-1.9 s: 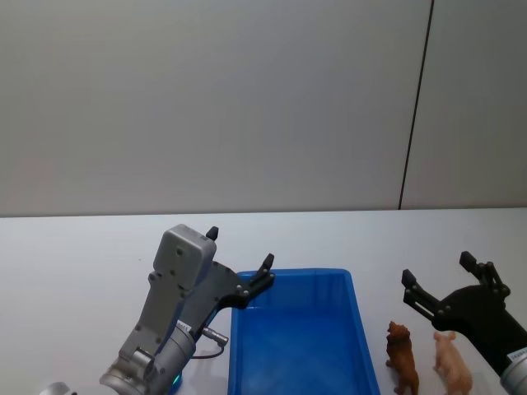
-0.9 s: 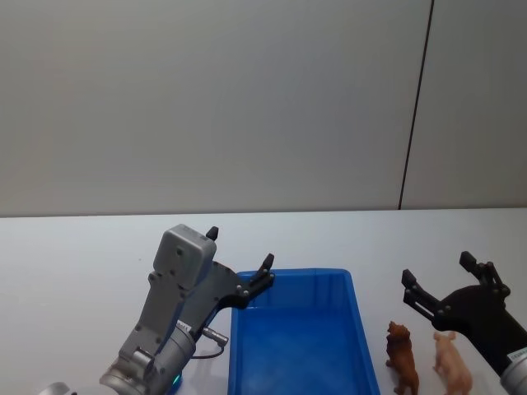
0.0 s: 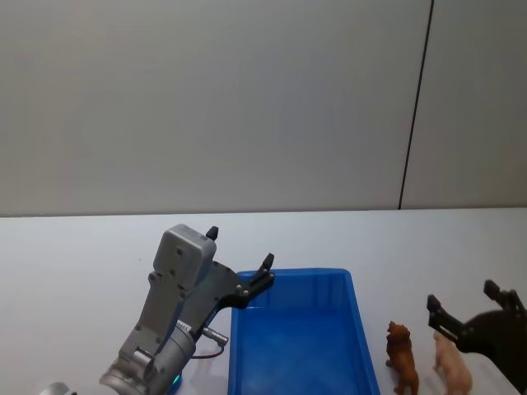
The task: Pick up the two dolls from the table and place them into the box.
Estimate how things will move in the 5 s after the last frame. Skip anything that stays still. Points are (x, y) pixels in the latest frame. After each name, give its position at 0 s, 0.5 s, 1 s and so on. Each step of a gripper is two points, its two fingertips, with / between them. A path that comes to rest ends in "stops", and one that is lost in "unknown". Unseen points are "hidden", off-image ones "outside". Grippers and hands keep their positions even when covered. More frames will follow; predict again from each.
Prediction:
pink toy pig: (453, 365) (453, 365) (453, 365) (453, 361) (454, 341) (437, 303) (382, 283) (326, 342) (298, 378) (295, 381) (295, 381)
robot's right gripper: (430, 301)/(484, 286) (436, 339)/(490, 326) (431, 365)/(483, 351) (437, 380)/(471, 371) (445, 364)/(465, 359) (431, 317)/(451, 311) (376, 300)/(395, 292) (318, 307)/(339, 294) (302, 313)/(342, 289) (333, 303)/(380, 279) (376, 312)/(427, 291)

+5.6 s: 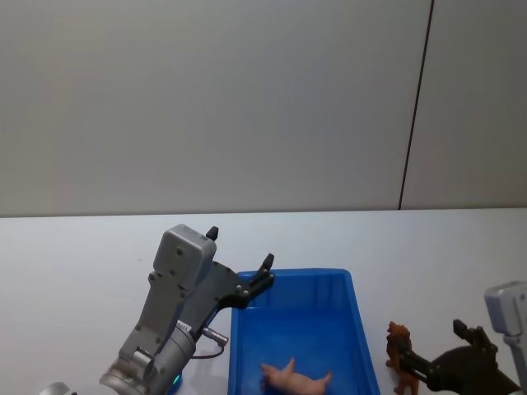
brown toy lion: (402, 358) (402, 358) (402, 358) (397, 343) (388, 317) (373, 299) (332, 310) (300, 320) (304, 326) (308, 332) (308, 332)
robot's left gripper: (214, 229)/(267, 255) (214, 229)/(267, 255) (214, 229)/(267, 255) (214, 229)/(267, 255) (214, 229)/(267, 255) (214, 229)/(267, 255) (214, 229)/(267, 255) (214, 229)/(267, 255) (214, 229)/(267, 255) (214, 229)/(267, 256) (192, 247)/(245, 271)
robot's right gripper: (401, 345)/(453, 326) (396, 364)/(446, 345) (390, 372)/(433, 356) (401, 377)/(422, 370) (403, 355)/(418, 350) (370, 311)/(385, 304) (322, 296)/(342, 285) (310, 298)/(351, 276) (346, 291)/(395, 272) (383, 291)/(436, 276) (395, 292)/(450, 278)

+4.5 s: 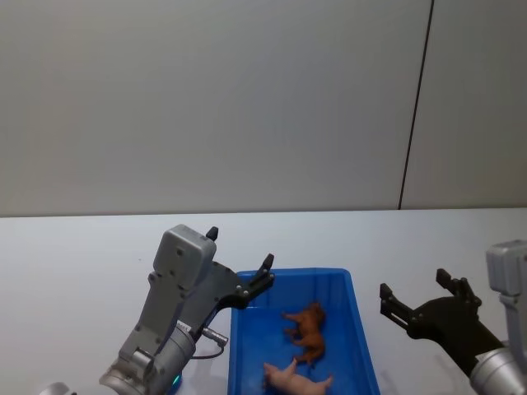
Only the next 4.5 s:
blue rounded toy: (164, 373) (164, 373) (164, 373) (164, 373) (163, 370) (160, 364) (168, 342) (193, 316) (221, 322) (250, 329)
robot's left gripper: (214, 229)/(267, 256) (192, 247)/(245, 271) (152, 290)/(205, 309) (125, 327)/(176, 343) (132, 346)/(167, 356) (147, 355)/(162, 360) (153, 332)/(165, 336) (196, 284)/(203, 287) (252, 257)/(271, 268) (265, 243)/(305, 269)
robot's right gripper: (383, 291)/(436, 276) (395, 292)/(450, 278) (399, 292)/(454, 278) stops

